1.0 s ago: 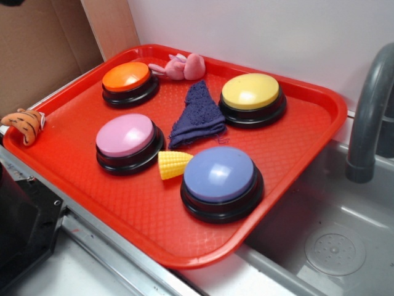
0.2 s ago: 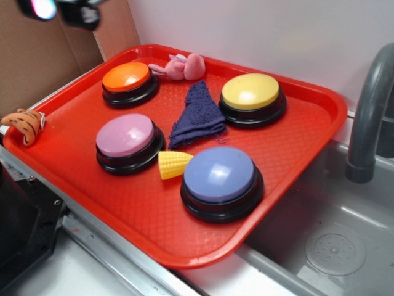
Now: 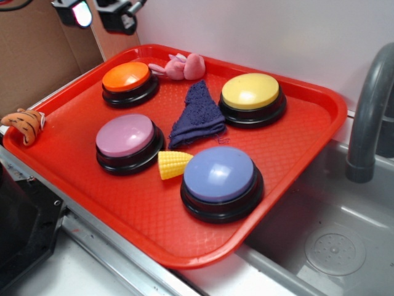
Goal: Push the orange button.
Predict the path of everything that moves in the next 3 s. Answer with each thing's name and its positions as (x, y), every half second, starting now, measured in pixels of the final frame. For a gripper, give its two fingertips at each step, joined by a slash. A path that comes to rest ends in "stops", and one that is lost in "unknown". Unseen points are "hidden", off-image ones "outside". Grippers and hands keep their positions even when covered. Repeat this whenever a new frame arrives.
robot's right gripper: (80, 30)/(117, 35) (106, 59)/(142, 61) (108, 71)/(144, 72) (104, 76)/(141, 80) (78, 48)/(115, 52) (52, 25)/(95, 28) (41, 25)/(84, 27)

